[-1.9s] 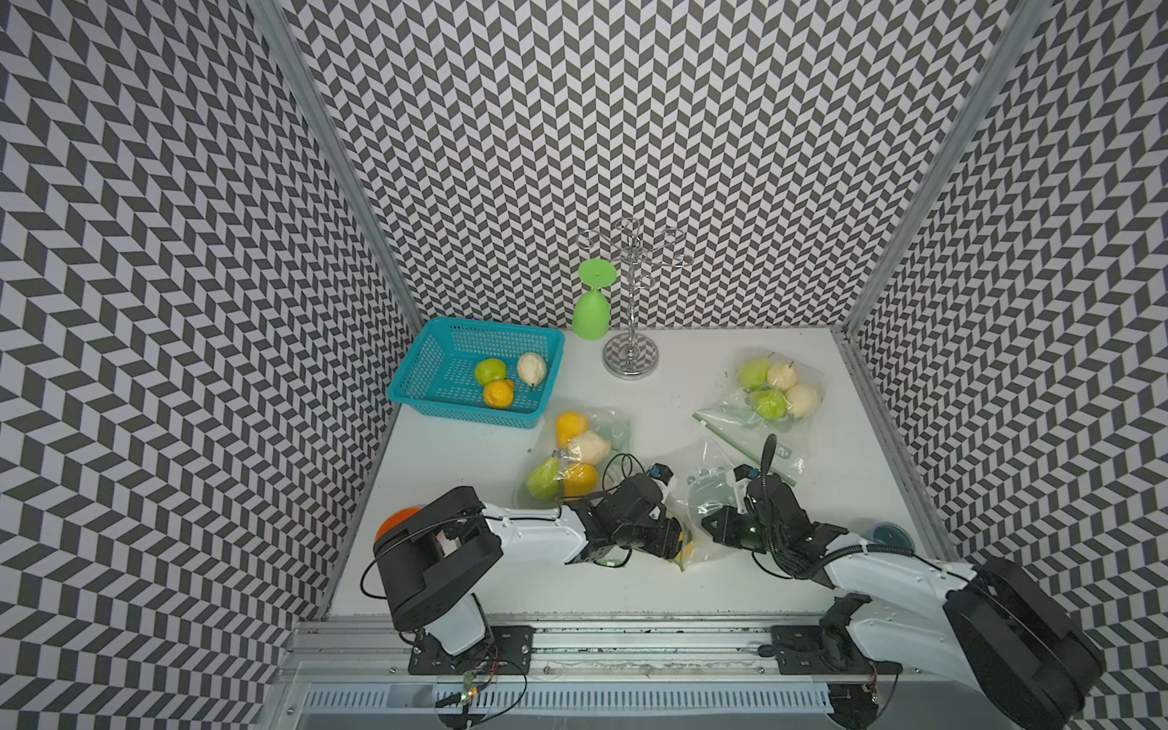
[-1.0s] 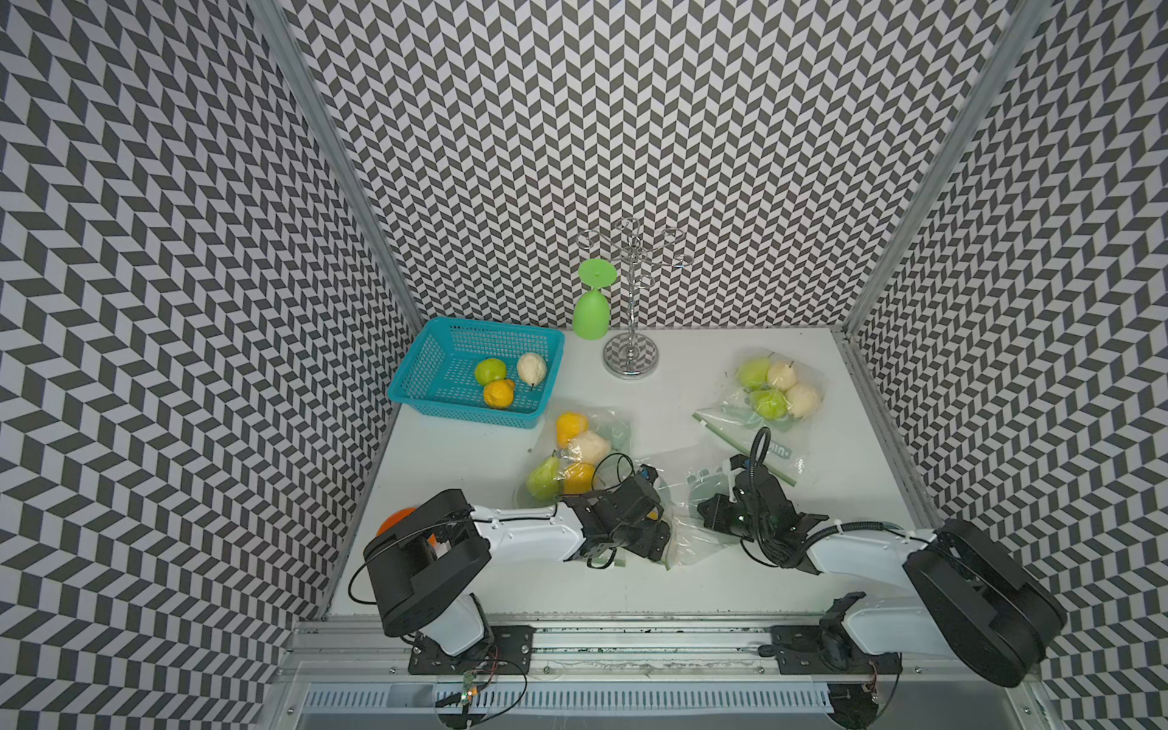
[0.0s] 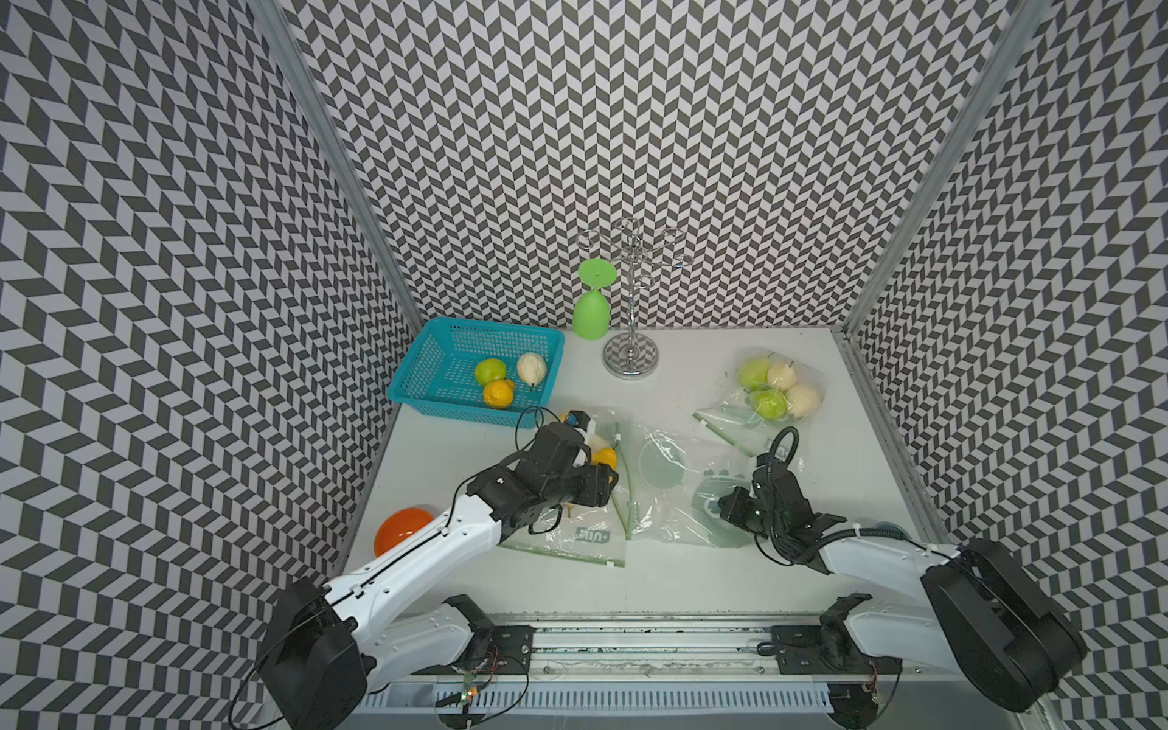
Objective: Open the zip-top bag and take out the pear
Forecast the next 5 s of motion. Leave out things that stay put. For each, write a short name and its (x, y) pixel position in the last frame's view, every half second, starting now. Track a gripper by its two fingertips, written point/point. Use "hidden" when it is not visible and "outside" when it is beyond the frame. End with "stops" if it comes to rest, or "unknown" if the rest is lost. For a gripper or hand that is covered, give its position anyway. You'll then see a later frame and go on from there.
clear zip-top bag with green print: (688, 493) (688, 491) (688, 490) (688, 488) (688, 482) (688, 480) (688, 480) (688, 473) (690, 465) stops
brownish-orange pear: (604, 462) (577, 439) (549, 416) (525, 396) stops
clear zip-top bag of mixed pears: (571, 485) (571, 485) (571, 485) (571, 485) (573, 485) (573, 484) (573, 484) (573, 478) (581, 471) (587, 473) (594, 474)
yellow pear: hidden hidden hidden (579, 483) (580, 482) (582, 478) (582, 476) (587, 474) (594, 472) (598, 481) (604, 485)
yellow pear: hidden hidden hidden (571, 427) (571, 427) (571, 427) (571, 427) (575, 427) (583, 432) (591, 439) (595, 443)
cream-white pear: hidden hidden hidden (589, 447) (589, 447) (591, 445) (593, 445) hidden (603, 448) (611, 456) (615, 460)
robot's left gripper: (584, 472)/(614, 477) (507, 375)/(536, 370) (496, 375)/(533, 365) (537, 420)/(558, 418) (565, 506)/(579, 502) (569, 516)/(583, 512) (576, 503)/(593, 500) (591, 414)/(625, 440) (612, 468)/(629, 507) (610, 494)/(622, 528) (606, 492)/(614, 512)
robot's right gripper: (721, 501)/(722, 502) (725, 476)/(726, 477) (677, 489)/(694, 489) (603, 574)/(620, 566) (616, 550)/(635, 551) (605, 546)/(621, 547) (619, 551)/(620, 552) (618, 516)/(619, 516) (625, 505)/(625, 505) stops

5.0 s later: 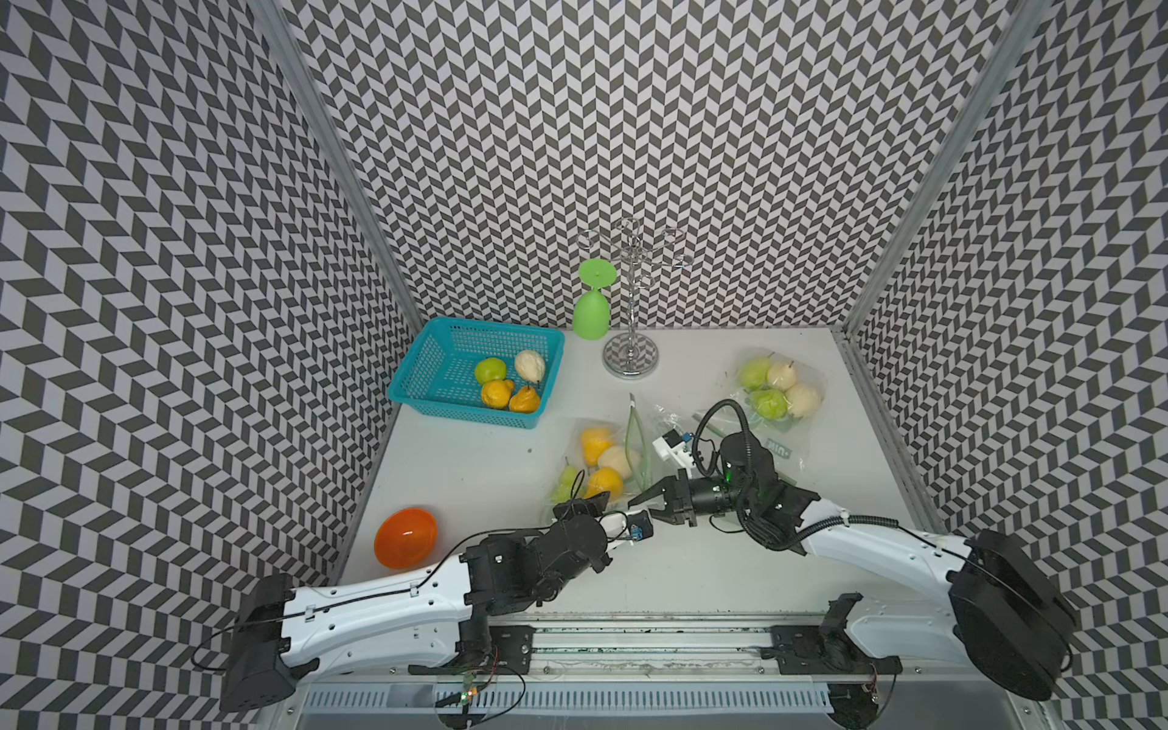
yellow pear: (604, 485) (610, 489) (615, 478) (631, 460) stops
green pear: (569, 484) (575, 485) hidden (597, 476) (600, 485) stops
robot's left gripper: (606, 492)/(614, 511) (614, 503)/(615, 505) (625, 478)/(626, 479) (636, 442)/(637, 443) (644, 454)/(644, 455) (644, 457)/(645, 458) (645, 456)/(646, 458) (645, 455)/(646, 458) (646, 431)/(652, 452) (647, 440)/(649, 444) (645, 437)/(647, 442)
robot's right gripper: (629, 505)/(630, 506) (631, 504)/(631, 505) (657, 449)/(662, 456) (674, 448)/(681, 432) (665, 432)/(672, 405) (655, 446)/(655, 418) (648, 444)/(648, 432) (648, 438)/(648, 436) (647, 441)/(647, 439) (647, 438)/(647, 436) (650, 431)/(650, 429)

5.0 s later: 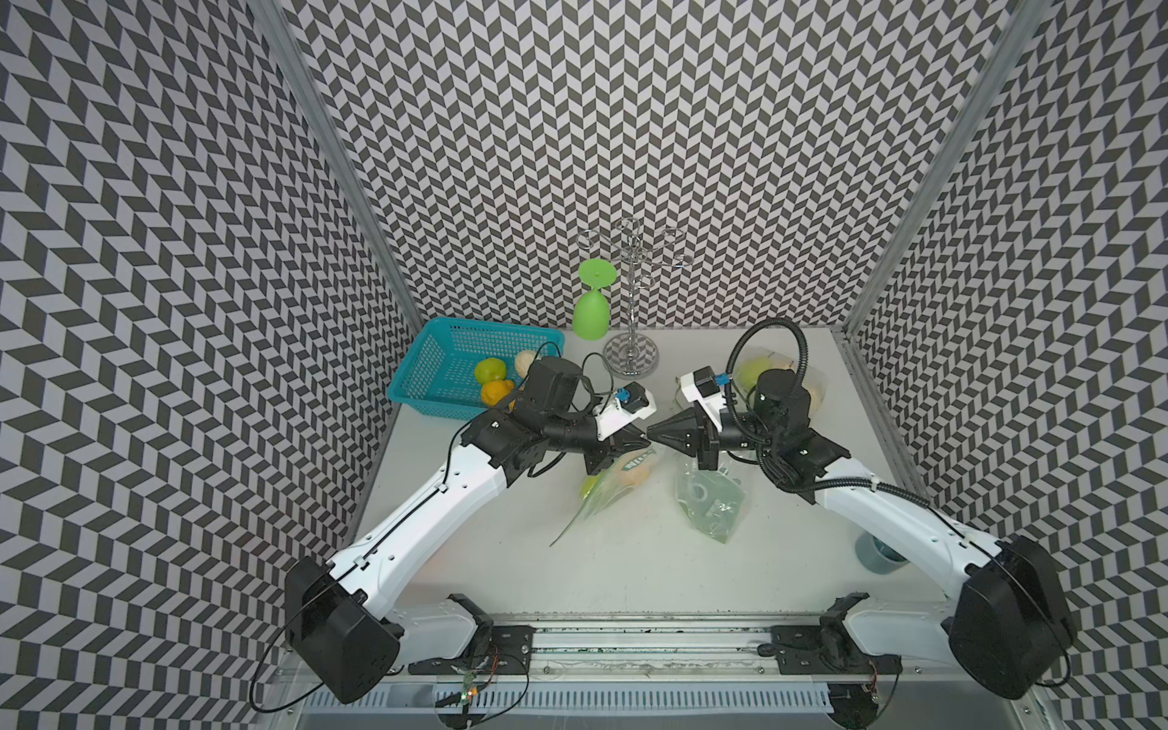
clear zip-top bag with green print: (710, 469) (715, 469) (728, 480) (739, 485) (733, 487) (732, 490) stops
clear zip-top bag of mixed pears: (615, 478) (641, 433) (653, 422) (657, 401) (642, 427) (645, 441) (646, 443) (646, 443) (637, 461) (629, 474) (624, 480)
yellow pear: (633, 469) (642, 443) (661, 433) (653, 427) (652, 426) (647, 438) (646, 442) (645, 441) (630, 461) (624, 474) hidden
green pear: (600, 485) (615, 451) (628, 433) (637, 403) (622, 419) (619, 429) (619, 431) (619, 430) (611, 440) stops
robot's left gripper: (645, 437)/(647, 442) (613, 414)/(615, 418) (584, 400)/(587, 403) (619, 340)/(622, 343) (611, 374)/(614, 377) (598, 402)/(602, 405) (599, 404)/(602, 407) (590, 393)/(617, 409) (626, 477)/(634, 478) (592, 492)/(599, 491) (553, 477)/(564, 473)
robot's right gripper: (650, 431)/(650, 429) (705, 387)/(705, 386) (723, 386)/(724, 385) (691, 356)/(692, 355) (645, 451)/(647, 448) (640, 418)/(658, 403) (634, 416)/(652, 406) (643, 419)/(644, 418) (620, 451)/(622, 450) (620, 471)/(622, 470) (598, 491)/(599, 490)

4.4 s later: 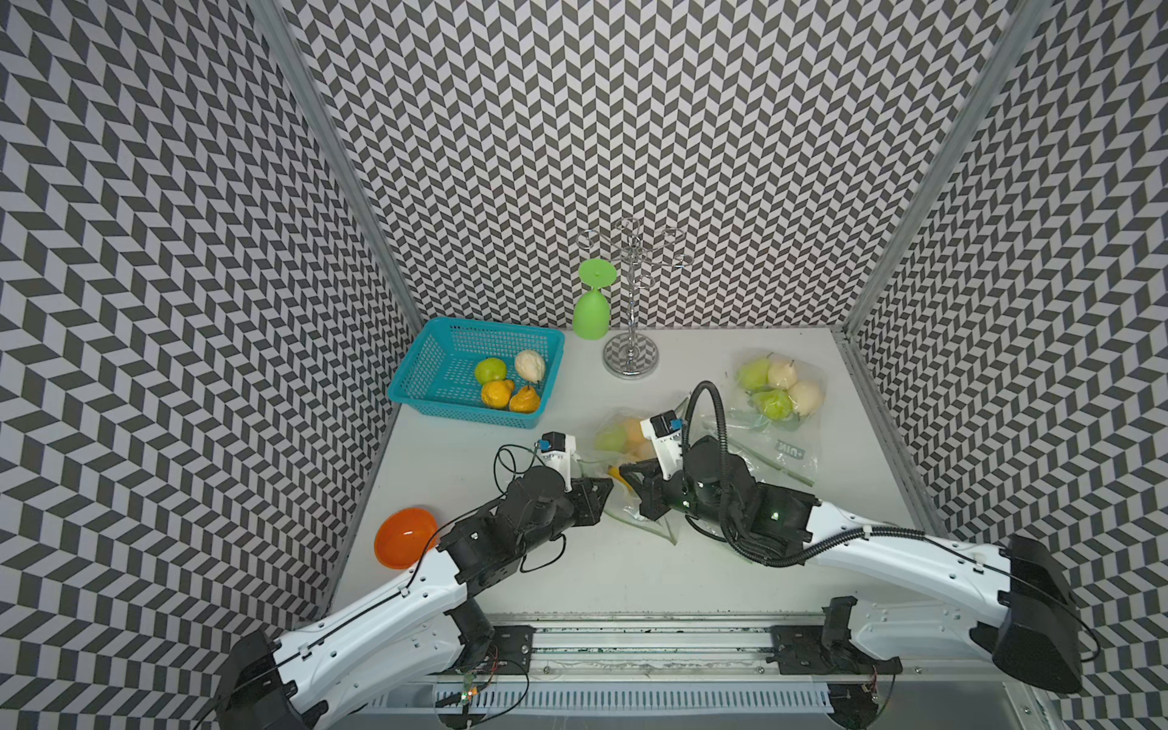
clear zip-top bag of mixed pears: (630, 473) (625, 479) (620, 484) (615, 488) (610, 485) (612, 493) stops
yellow pear: (624, 474) hidden hidden hidden (613, 494) (613, 492) (613, 498) (615, 500) (616, 504) stops
robot's left gripper: (603, 482)/(610, 481) (554, 479)/(563, 476) (585, 493)/(592, 491) (596, 512)/(601, 511) (567, 496)/(581, 490) (570, 494)/(596, 488) (575, 498)/(601, 493) (577, 496)/(604, 492) (584, 506)/(616, 504) (588, 507)/(627, 510) (597, 507)/(621, 511)
robot's right gripper: (620, 469)/(622, 468) (605, 491)/(607, 490) (593, 489)/(595, 488) (590, 490)/(592, 489) (615, 451)/(632, 450) (609, 463)/(611, 463) (617, 472)/(619, 471) (623, 473)/(624, 473) (614, 478)/(616, 477) (604, 476)/(605, 475) (597, 477)/(598, 477)

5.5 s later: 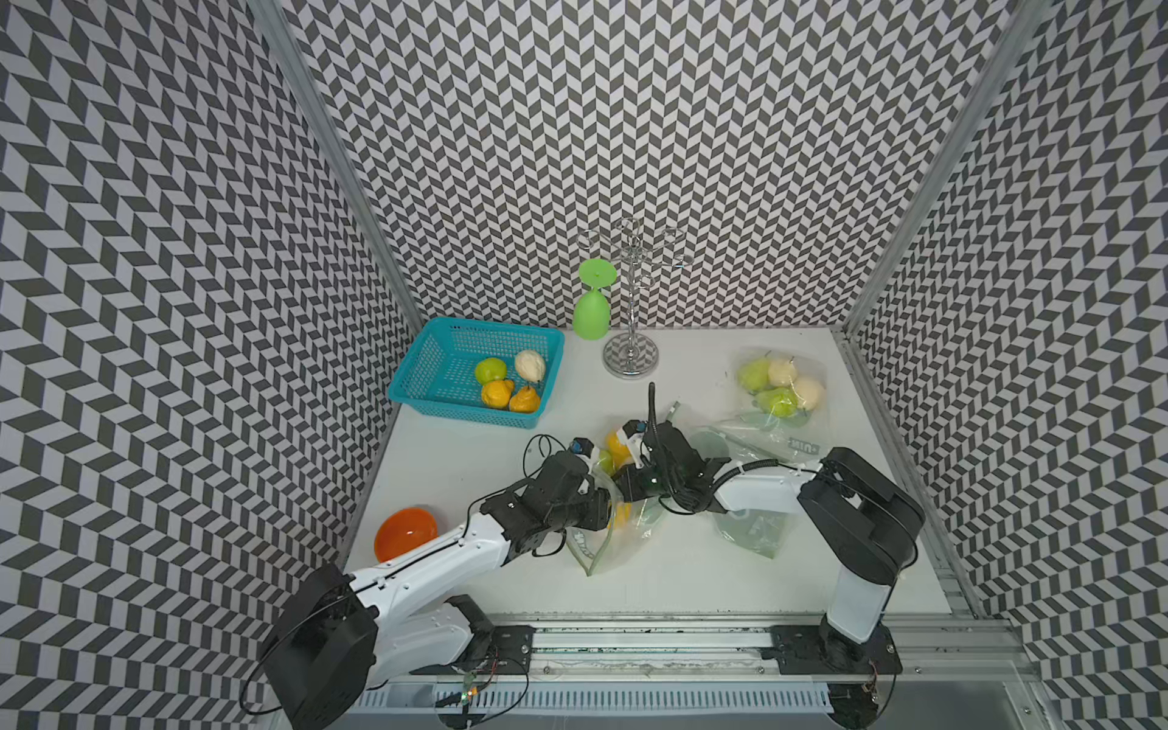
clear zip-top bag with green print: (730, 484) (733, 484) (737, 484) (746, 485) (756, 485) stops
yellow pear: (617, 513) (620, 502) (620, 490) (609, 478) (597, 466) (544, 396) (509, 371) stops
robot's left gripper: (594, 498)/(616, 502) (591, 499)/(624, 506) (598, 492)/(624, 500) (592, 489)/(617, 496) (582, 469)/(603, 472) (534, 385)/(551, 381) (489, 365)/(517, 351) (518, 377)/(540, 373) (584, 513)/(589, 511) (587, 525)/(595, 523) (570, 495)/(580, 492)
robot's right gripper: (608, 484)/(610, 484) (611, 484)/(612, 484) (616, 481)/(617, 481) (622, 487)/(624, 487) (637, 482)/(639, 482) (638, 482)/(639, 482) (635, 483)/(637, 483) (635, 479)/(637, 479) (640, 481)/(641, 481) (630, 515)/(632, 514) (639, 452)/(660, 454)

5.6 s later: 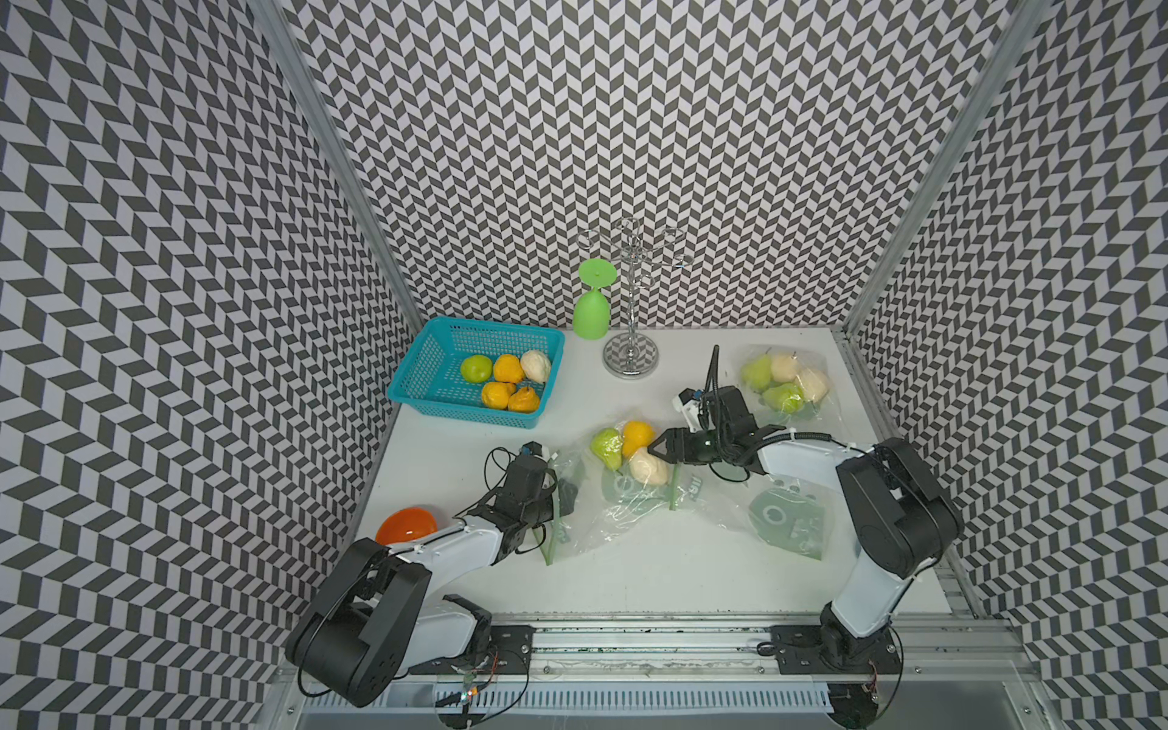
clear zip-top bag of mixed pears: (611, 485) (611, 487) (608, 482) (608, 483) (613, 493) (622, 500) (625, 499) (622, 503) stops
yellow pear: (637, 436) (637, 438) (628, 438) (629, 440) (642, 457) (658, 474) (657, 471) (654, 473) (651, 475) stops
green pear: (608, 447) (608, 449) (606, 456) (610, 456) (619, 468) (623, 480) stops
cream-white pear: (650, 467) (642, 476) (630, 476) (631, 481) (637, 498) (644, 514) (642, 510) (631, 513) (626, 522) (620, 533) (619, 531)
robot's left gripper: (567, 494)/(576, 490) (569, 495)/(579, 492) (573, 495)/(582, 493) (568, 497)/(585, 492) (572, 497)/(581, 494) (574, 498)/(588, 494) (581, 504)/(599, 501) (584, 506)/(607, 503) (583, 513)/(613, 511) (589, 511)/(621, 508) (587, 512)/(613, 514)
robot's right gripper: (648, 450)/(667, 451) (645, 454)/(646, 454) (645, 430)/(646, 429) (643, 436)/(644, 436) (654, 453)/(654, 453) (682, 481)/(691, 481) (667, 471)/(670, 470) (650, 510)/(652, 510) (645, 513)/(646, 513) (626, 511)/(628, 511) (637, 513)/(639, 512)

